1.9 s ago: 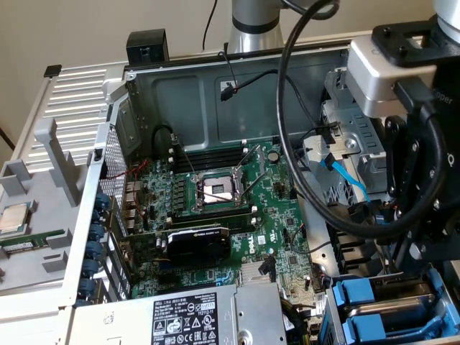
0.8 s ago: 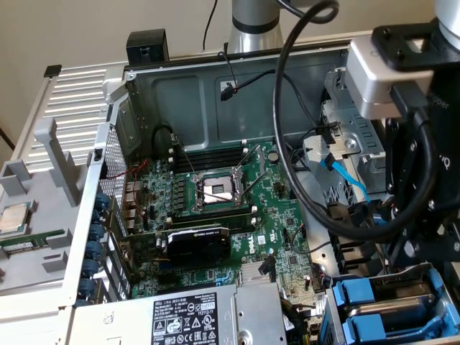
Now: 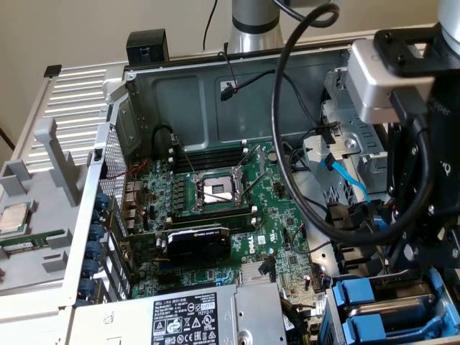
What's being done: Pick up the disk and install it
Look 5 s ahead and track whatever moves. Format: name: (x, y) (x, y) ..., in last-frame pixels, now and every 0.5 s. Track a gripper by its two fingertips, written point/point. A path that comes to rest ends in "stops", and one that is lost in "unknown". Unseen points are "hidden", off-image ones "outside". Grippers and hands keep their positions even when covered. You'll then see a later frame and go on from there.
hard disk drive: (389, 292) (389, 293) (389, 294) (389, 295) (389, 296) (389, 297) (389, 298) stops
black two-finger gripper: (392, 266)/(397, 276) (392, 268)/(397, 278) (392, 269)/(397, 279) (393, 271)/(397, 281) (393, 272)/(397, 283) (393, 274)/(398, 284) (393, 276)/(398, 286) (394, 277)/(398, 287) stops

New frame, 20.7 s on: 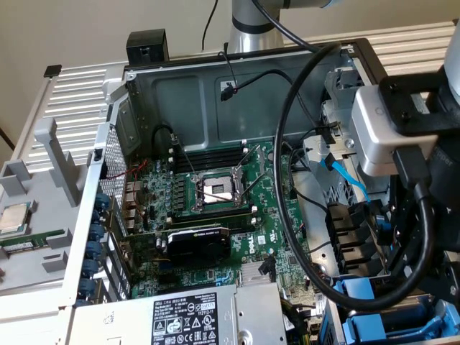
black two-finger gripper: (391, 286)/(395, 296) (389, 273)/(401, 304) (387, 255)/(408, 316) (390, 250)/(411, 309) (393, 245)/(414, 302) (395, 240)/(416, 295) (401, 219)/(421, 272) (405, 199)/(425, 252) (407, 186)/(427, 239) (407, 181)/(428, 233) (406, 179)/(427, 231)

